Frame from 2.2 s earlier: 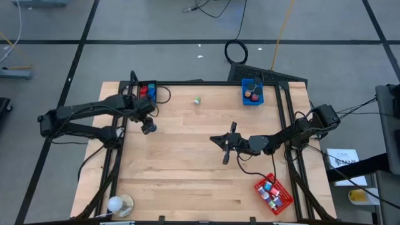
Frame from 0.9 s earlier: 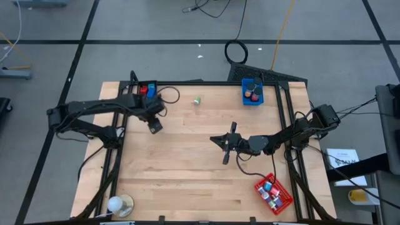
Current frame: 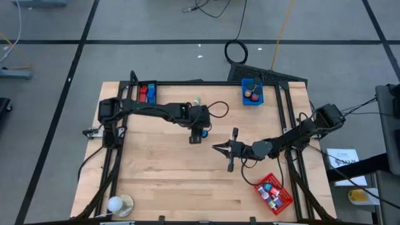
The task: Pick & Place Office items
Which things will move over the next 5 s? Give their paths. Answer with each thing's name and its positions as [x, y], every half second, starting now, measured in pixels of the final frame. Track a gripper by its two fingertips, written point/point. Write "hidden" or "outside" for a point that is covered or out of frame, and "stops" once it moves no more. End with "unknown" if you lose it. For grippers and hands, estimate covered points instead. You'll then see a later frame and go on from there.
robot's left gripper: [203, 124]/[202, 132] [203, 119]/[204, 132] [195, 117]/[195, 125] [185, 133]/[185, 133] [174, 132]/[174, 132] stops
robot's right gripper: [213, 147]/[213, 146] [213, 147]/[213, 146] [212, 147]/[213, 146] [212, 142]/[212, 141] [211, 130]/[213, 126] [208, 127]/[216, 119] [202, 132]/[210, 122] [202, 132]/[210, 121] [203, 131]/[208, 123] [206, 126]/[211, 119] [235, 96]/[242, 92]

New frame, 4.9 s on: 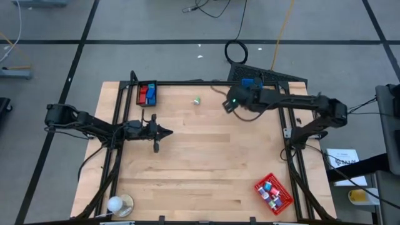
robot's left gripper: [173, 132]/[173, 133] [173, 131]/[173, 132] [173, 131]/[173, 132] [173, 131]/[173, 132] [173, 131]/[173, 132] [173, 131]/[173, 132] [176, 133]/[176, 134] [187, 125]/[187, 126] [197, 117]/[197, 119] [192, 104]/[199, 111] [189, 97]/[197, 105]
robot's right gripper: [231, 97]/[238, 93] [245, 92]/[252, 89] [246, 94]/[253, 92] [244, 94]/[253, 92] [244, 93]/[253, 90] [245, 90]/[251, 88] [230, 113]/[230, 112] [236, 113]/[236, 113] stops

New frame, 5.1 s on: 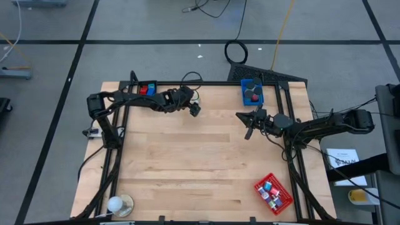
green thread spool: [197, 101] [197, 101] hidden hidden hidden hidden [220, 154] [223, 158] stops
robot's left gripper: [189, 97]/[197, 104] [189, 96]/[197, 101] [190, 94]/[198, 100] [191, 95]/[196, 101] [193, 98]/[195, 102] [206, 127]/[207, 132] [220, 151]/[219, 156] [224, 153]/[223, 159] [211, 156]/[208, 163] [196, 156]/[195, 157] [183, 145]/[183, 146]
robot's right gripper: [236, 114]/[236, 114] [236, 114]/[236, 114] [236, 114]/[236, 114] [236, 114]/[236, 114] [236, 114]/[236, 114] [236, 114]/[236, 114] [236, 114]/[236, 114] [236, 114]/[236, 114] [235, 115]/[235, 115] [235, 115]/[235, 115] [227, 125]/[227, 125]

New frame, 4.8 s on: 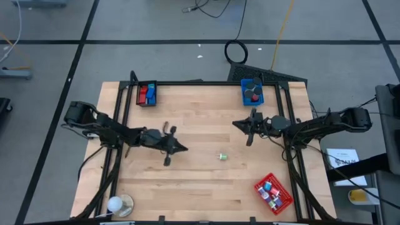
green thread spool: [223, 157] [223, 157] hidden hidden hidden hidden hidden hidden hidden hidden [279, 190]
robot's left gripper: [188, 149]/[188, 150] [181, 145]/[181, 146] [181, 145]/[181, 146] [181, 145]/[181, 146] [181, 145]/[181, 146] [181, 145]/[181, 146] [181, 145]/[181, 146] [181, 145]/[181, 146] [182, 144]/[182, 145] [175, 134]/[175, 134] [170, 126]/[170, 126]
robot's right gripper: [233, 122]/[233, 122] [220, 127]/[220, 127] [217, 152]/[219, 146] [220, 161]/[223, 149] [222, 160]/[223, 155] [235, 168]/[238, 164] [268, 194]/[272, 190] [278, 194]/[284, 190] [279, 195]/[285, 190] [240, 153]/[240, 152] [229, 127]/[229, 127]

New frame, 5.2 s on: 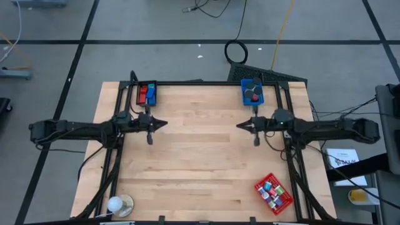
robot's left gripper: [168, 123]/[168, 123] [162, 115]/[162, 116] [157, 114]/[158, 114] [152, 108]/[152, 108] stops
robot's right gripper: [235, 125]/[235, 125] [249, 119]/[249, 119] [252, 117]/[252, 117] stops

